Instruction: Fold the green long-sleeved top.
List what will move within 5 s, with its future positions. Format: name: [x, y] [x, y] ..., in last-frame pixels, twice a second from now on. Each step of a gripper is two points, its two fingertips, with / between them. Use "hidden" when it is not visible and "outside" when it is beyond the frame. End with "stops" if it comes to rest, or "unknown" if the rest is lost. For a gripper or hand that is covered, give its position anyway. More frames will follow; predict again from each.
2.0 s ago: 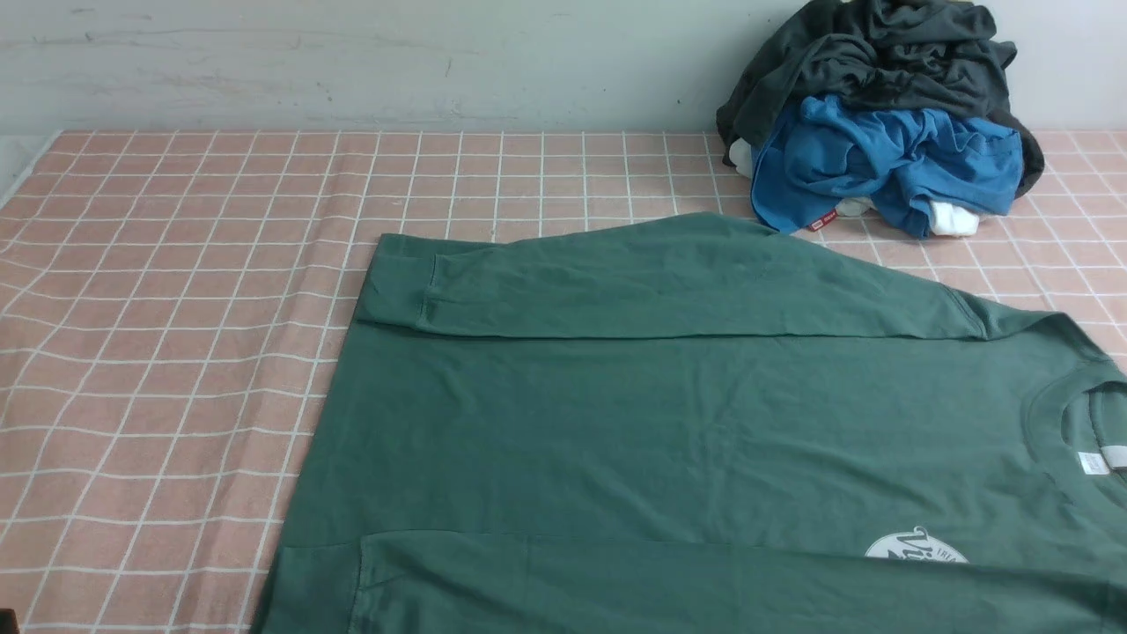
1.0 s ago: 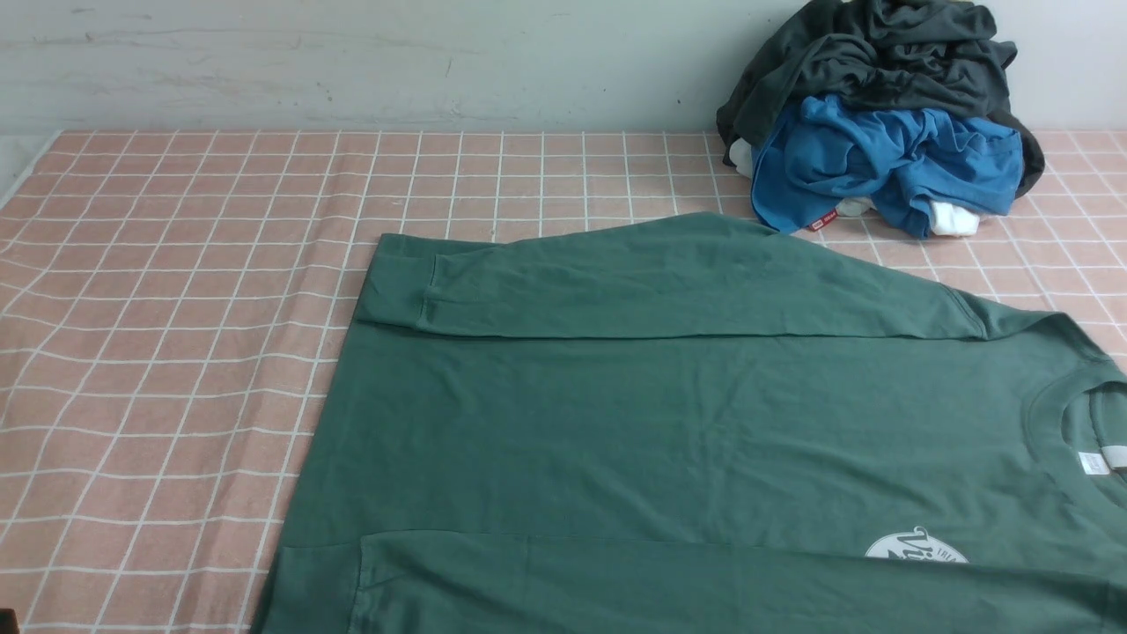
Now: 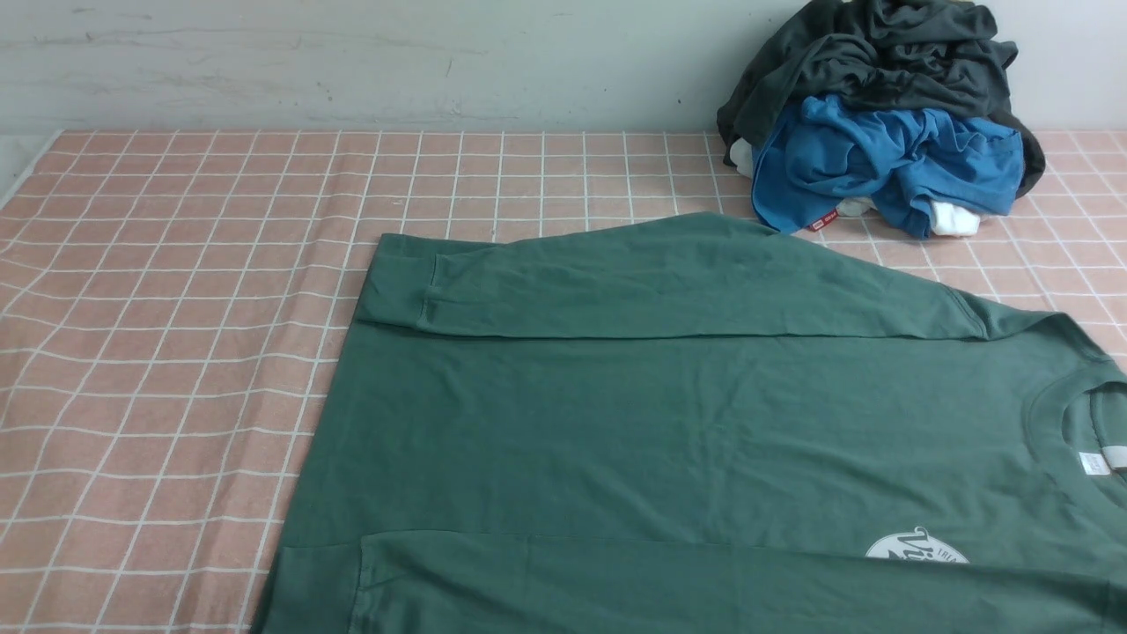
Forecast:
robot's left gripper: outside outside [11, 589]/[11, 589] [29, 569]/[29, 569] [81, 478]/[81, 478] [222, 514]/[229, 518] [322, 548]/[369, 589] [382, 540]/[409, 562] [413, 451]/[414, 452] [457, 328]/[457, 329] [441, 331]/[449, 338]
robot's right gripper: outside outside outside outside outside [1036, 490]/[1036, 490] outside outside [1025, 595]/[1025, 595] [998, 577]/[1002, 576] [992, 567]/[1007, 564]

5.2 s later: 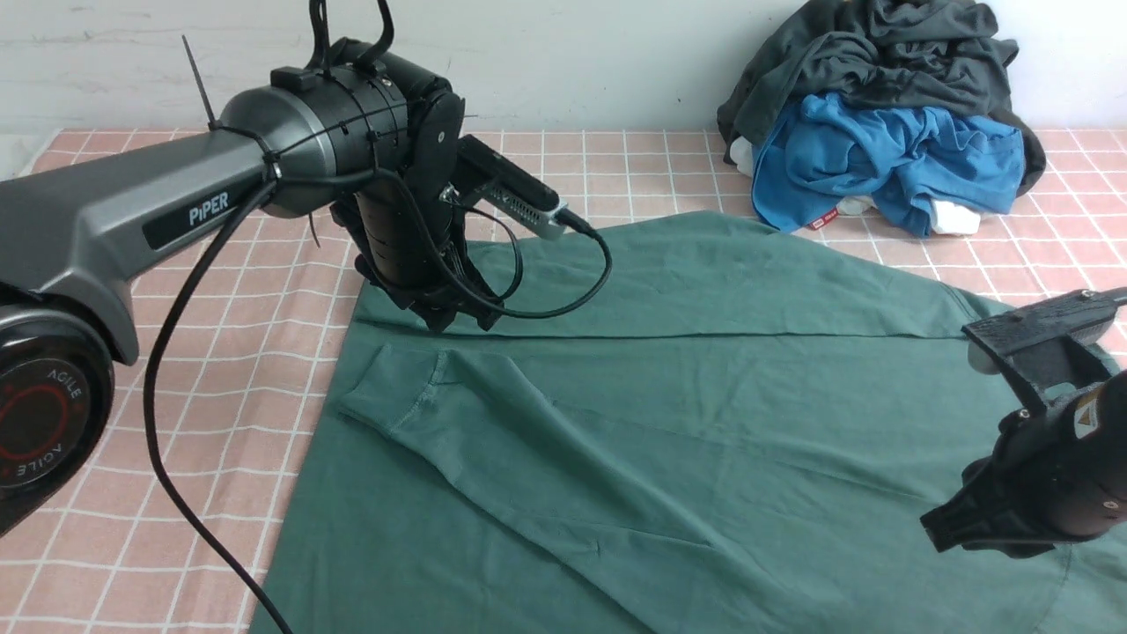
robot's left gripper: [417, 299]/[447, 320] [378, 265]/[430, 276] [371, 299]/[421, 307] [389, 306]/[419, 311] [409, 279]/[412, 279] [388, 273]/[391, 274] [353, 439]/[357, 439] [341, 516]/[349, 518] [302, 486]/[358, 509] outside outside
robot's right gripper: [985, 556]/[1000, 552] [965, 437]/[982, 434] [964, 430]/[982, 427] [964, 430]/[982, 427] [964, 430]/[982, 427] [977, 439]/[994, 435] [1010, 433]/[1029, 429] [998, 513]/[1015, 510] [976, 579]/[991, 570] outside outside

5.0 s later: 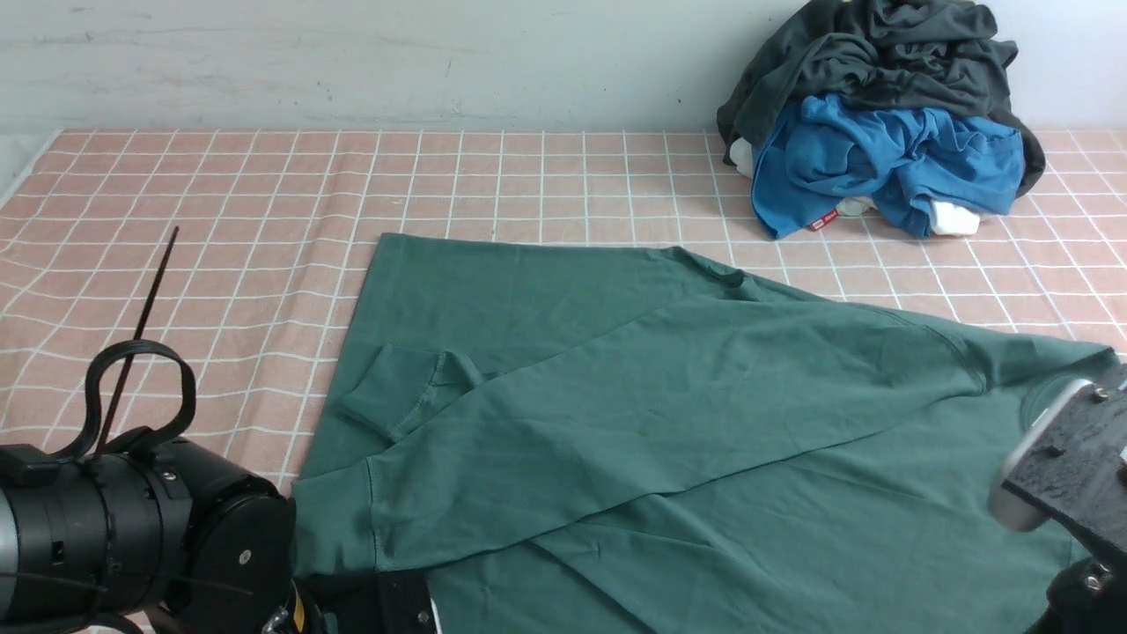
green long-sleeved top: [697, 465] [697, 465] [694, 467] [680, 476] [676, 479] [676, 479] [676, 479] [676, 479] [637, 434] [644, 388] [662, 357]
robot's left gripper: outside outside outside outside outside outside outside outside [268, 457]/[269, 458] [328, 212]/[329, 214] [358, 222]/[359, 224]
robot's right gripper: outside outside outside outside outside outside outside outside [981, 453]/[983, 450] [932, 322]/[934, 319] [892, 296]/[894, 295]

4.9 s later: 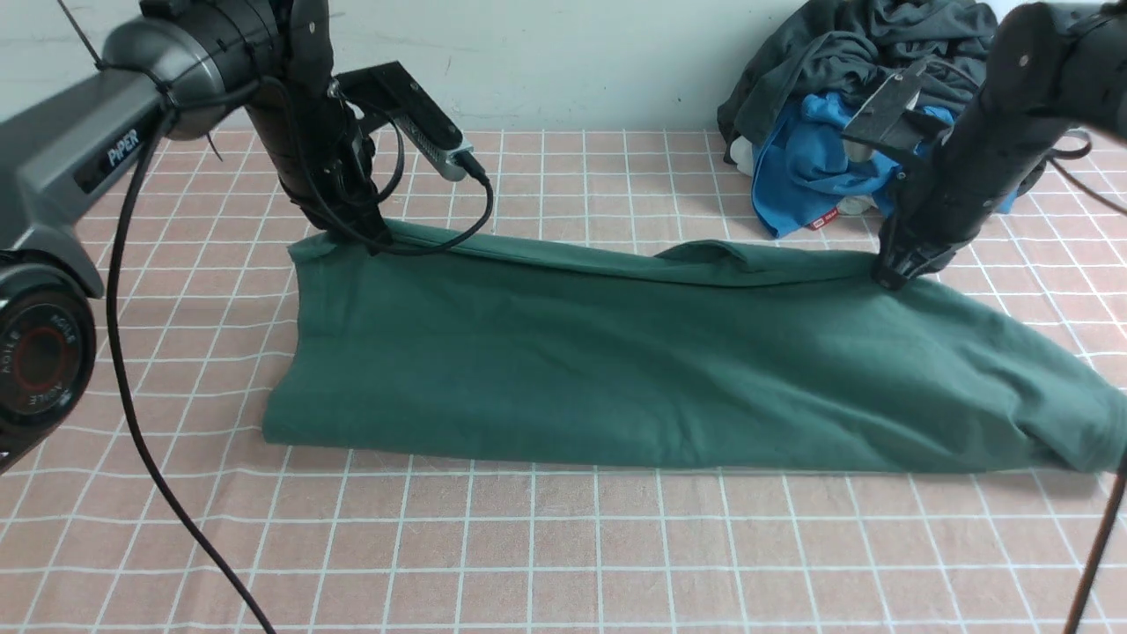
green long-sleeved top: [662, 359] [664, 359] [666, 363] [666, 363] [666, 364] [666, 365] [666, 365] [666, 365] [682, 362] [751, 347] [655, 353]
robot's left gripper: [353, 223]/[355, 225] [351, 206]/[363, 216] [360, 235]/[381, 248] [390, 312]/[390, 312] [361, 431]/[361, 431] [362, 431]/[362, 431] [362, 431]/[362, 431] [362, 431]/[362, 431] [361, 423]/[361, 423] [323, 234]/[323, 234] [254, 90]/[254, 90]
robot's right gripper: [902, 295]/[904, 293] [879, 272]/[903, 262] [754, 287]/[782, 281] [804, 311]/[817, 308] [945, 341]/[948, 341] [1089, 419]/[1095, 420] [1063, 427]/outside [1072, 441]/[1116, 452] [1116, 425]/[1122, 426] outside [674, 222]/[679, 220]

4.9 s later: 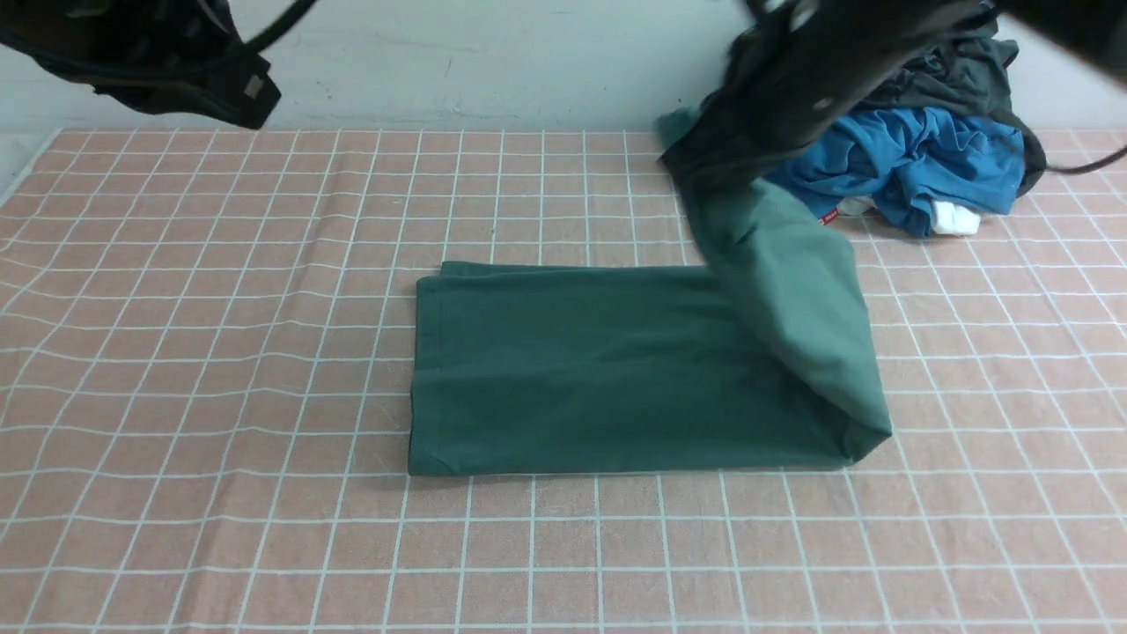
green long-sleeved top: [662, 349] [619, 372] stops
robot's left gripper: [271, 107]/[271, 107] [184, 187]/[184, 187] [111, 349]/[111, 349] outside outside outside stops
robot's right gripper: [741, 182]/[746, 180] [501, 340]/[506, 338] [430, 323]/[471, 316] [500, 386]/[555, 362] [529, 323]/[585, 288] [660, 252]/[726, 209] [933, 388]/[987, 337] outside outside outside outside

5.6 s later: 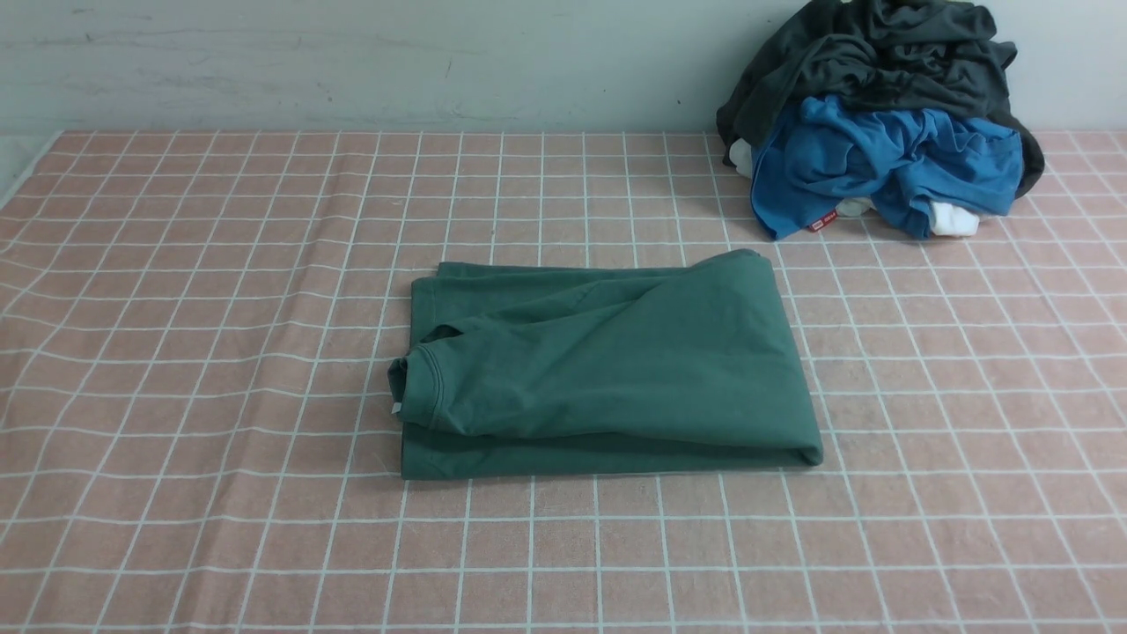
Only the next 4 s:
robot's left gripper: outside outside outside outside outside [18, 624]/[18, 624] [50, 631]/[50, 631] [40, 630]/[40, 630] [40, 630]/[40, 630]

